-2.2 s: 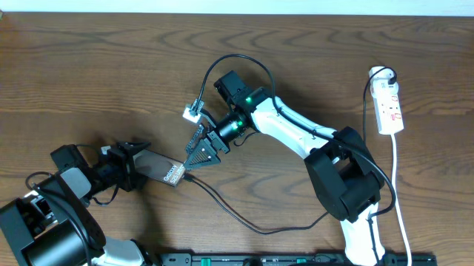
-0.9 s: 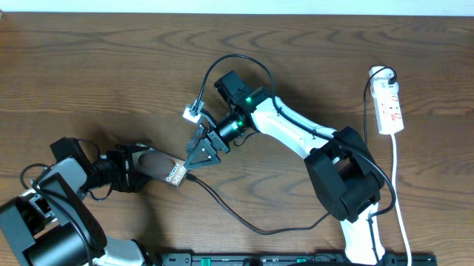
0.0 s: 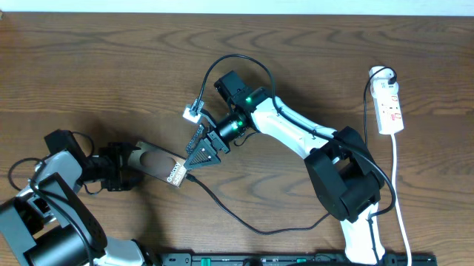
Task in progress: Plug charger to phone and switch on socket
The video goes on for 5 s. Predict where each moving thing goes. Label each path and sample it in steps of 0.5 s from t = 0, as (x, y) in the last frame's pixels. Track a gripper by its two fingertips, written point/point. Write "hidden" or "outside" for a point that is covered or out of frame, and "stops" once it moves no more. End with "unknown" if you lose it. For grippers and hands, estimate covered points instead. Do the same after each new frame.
robot's left gripper: (139, 177)/(137, 150) (95, 190)/(102, 162) (115, 131)/(136, 116) (144, 125)/(175, 125) (134, 124)/(167, 123) (134, 127)/(167, 126) stops
robot's right gripper: (186, 166)/(188, 152) (186, 166)/(188, 152) (186, 166)/(188, 152) (186, 153)/(205, 144) (225, 124)/(257, 121) (334, 28)/(377, 40) (412, 54)/(443, 69) (392, 74)/(419, 84) (386, 77)/(411, 86) (374, 91)/(398, 100) (372, 94)/(397, 102)

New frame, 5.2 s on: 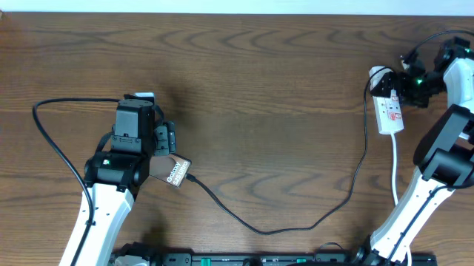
robot's right gripper: (374, 92)/(399, 100) (378, 81)/(405, 89) (373, 84)/(399, 92) (369, 87)/(395, 96) (368, 88)/(394, 96) (368, 87)/(393, 96) (368, 89)/(393, 99) (396, 70)/(425, 85) (412, 47)/(448, 66) stops

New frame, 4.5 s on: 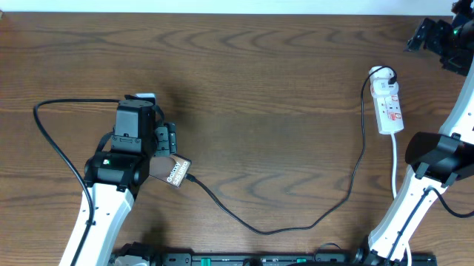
robot's left gripper: (136, 129)/(168, 129) (136, 129)/(168, 129) (133, 138)/(166, 137) (130, 139)/(164, 138) (125, 138)/(160, 138) (122, 143)/(157, 142) (130, 149)/(163, 148) (130, 150)/(162, 151) (132, 148)/(165, 152) stops

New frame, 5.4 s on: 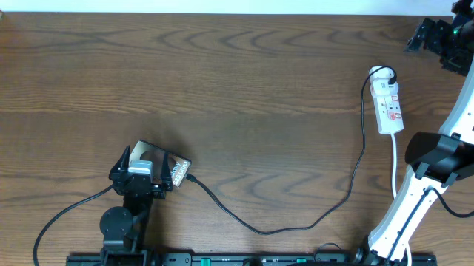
robot's right gripper: (409, 47)/(444, 65) (347, 44)/(384, 53) (322, 67)/(361, 71) (352, 94)/(400, 97) (398, 58)/(459, 61) (383, 67)/(441, 61) (382, 117)/(434, 115) (384, 146)/(433, 146) (358, 141)/(399, 145) (347, 149)/(388, 151) (339, 152)/(381, 149)

